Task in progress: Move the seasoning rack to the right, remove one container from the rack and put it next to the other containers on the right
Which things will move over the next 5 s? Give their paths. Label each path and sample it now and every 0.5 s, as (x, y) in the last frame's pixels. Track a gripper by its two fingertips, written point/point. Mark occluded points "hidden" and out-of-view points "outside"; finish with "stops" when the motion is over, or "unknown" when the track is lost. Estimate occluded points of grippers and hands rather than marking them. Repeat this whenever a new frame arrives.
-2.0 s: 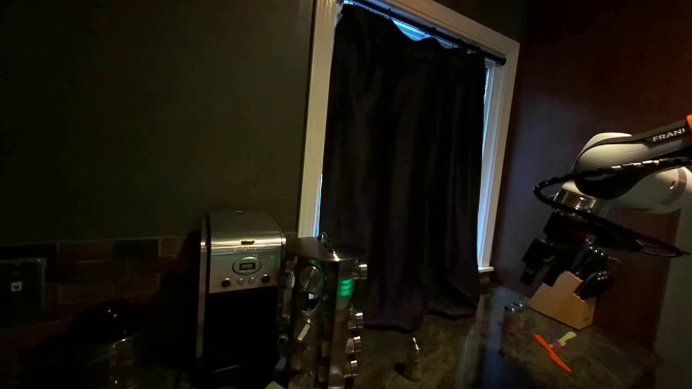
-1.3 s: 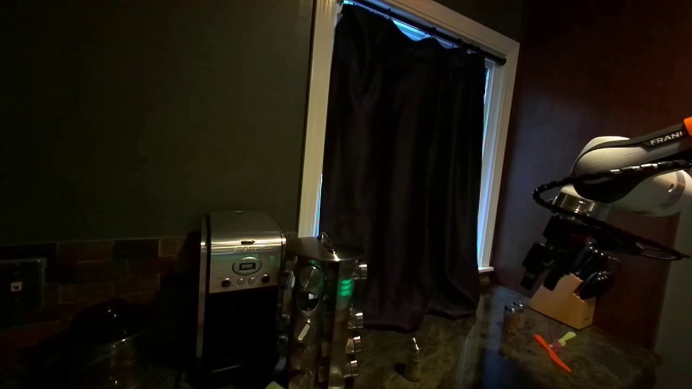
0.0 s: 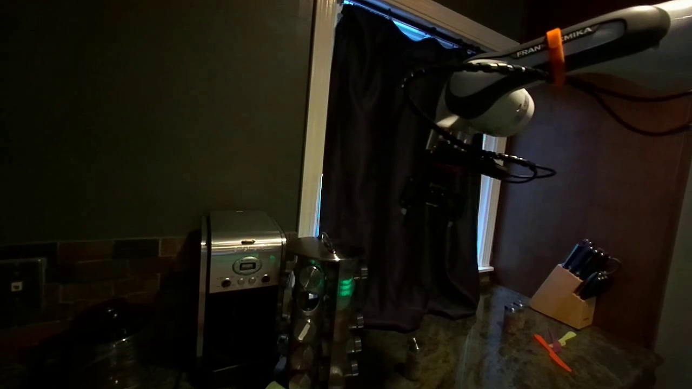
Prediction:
glass spice jar with silver lid: (350, 272) (350, 272) (350, 272) (350, 272) (350, 272) (350, 272) (350, 269) (349, 267) (351, 264) (355, 263) (361, 262)
gripper: (440, 236)/(405, 228) (428, 234)/(394, 224) (423, 234)/(388, 226) (386, 234)/(350, 229) (362, 235)/(327, 229) (343, 241)/(316, 237) (333, 239)/(325, 238) (333, 239)/(326, 238) (334, 238)/(327, 236) (341, 233)/(335, 231) (347, 231)/(342, 230)

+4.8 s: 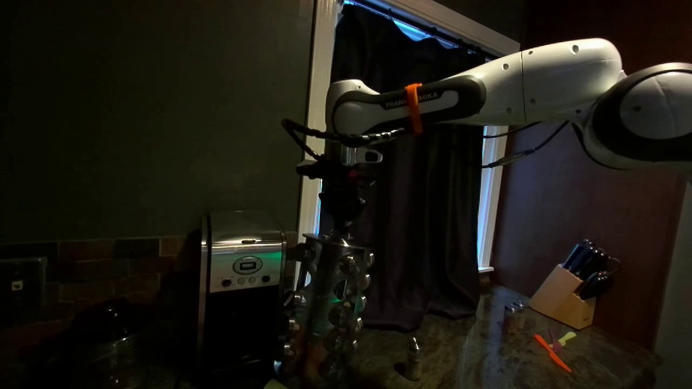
steel seasoning rack: (328, 317) (334, 313) stops
gripper: (345, 232)/(340, 230) (350, 231)/(345, 229) (356, 229)/(351, 228) (356, 230)/(352, 228) (360, 208)/(346, 203) (380, 187)/(358, 175) (407, 200)/(386, 186) (409, 210)/(387, 194) (418, 226)/(398, 215) (426, 231)/(403, 226) (424, 228)/(399, 225)

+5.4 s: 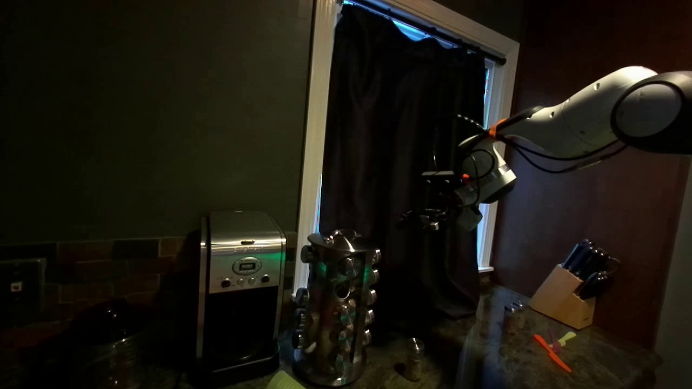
gripper: (423, 233)/(398, 229) (419, 254)/(396, 246) (407, 262)/(384, 254) (394, 263)/(372, 254) (384, 262)/(366, 255) (378, 261)/(367, 256) (379, 261)/(368, 256) stops

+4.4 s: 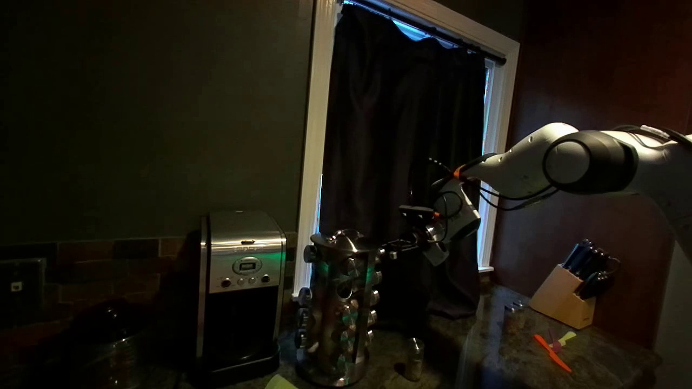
steel seasoning rack: (339, 310) (340, 310) (341, 310) (344, 312) (350, 313) (358, 314) stops
glass spice jar with silver lid: (370, 257) (372, 258) (373, 258) (376, 260) (383, 261) (391, 261) (393, 261) stops
gripper: (382, 260)/(371, 256) (384, 260)/(373, 256) (385, 262)/(373, 257) (389, 263)/(376, 256) (395, 264)/(383, 257) (405, 265)/(392, 259) stops

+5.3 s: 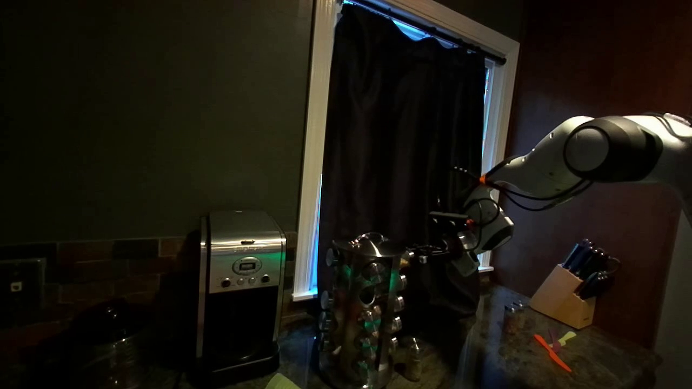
steel seasoning rack: (362, 313) (363, 313) (367, 313) (371, 312) stops
glass spice jar with silver lid: (399, 260) (400, 260) (404, 260) (408, 260) (410, 259) (413, 260) (417, 259) (423, 255) (433, 255) (453, 263) (473, 271)
gripper: (411, 263)/(399, 259) (412, 262)/(401, 258) (416, 263)/(404, 258) (421, 263)/(409, 259) (420, 262)/(409, 257) (424, 263)/(413, 258) (429, 263)/(418, 258) (436, 261)/(424, 256) (445, 250)/(433, 246) (466, 254)/(453, 251) (489, 266)/(475, 262)

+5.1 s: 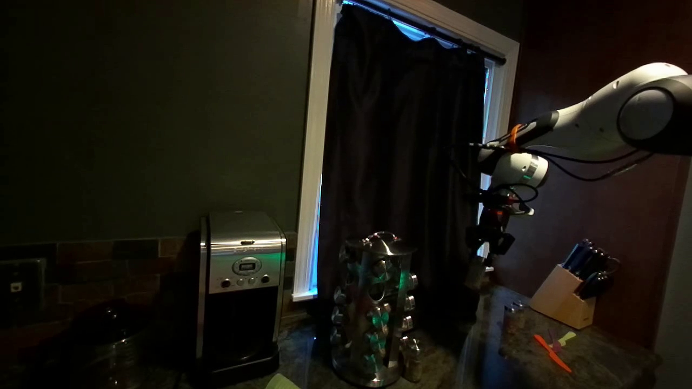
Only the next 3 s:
glass spice jar with silver lid: (476, 272) (475, 273) (481, 287) (489, 308) (496, 317) (505, 320) (509, 323)
gripper: (488, 266)/(474, 262) (486, 265)/(471, 260) (491, 281)/(479, 275) (501, 297)/(489, 291) (507, 305)/(495, 298) (514, 313)/(503, 306) (517, 317)/(505, 310)

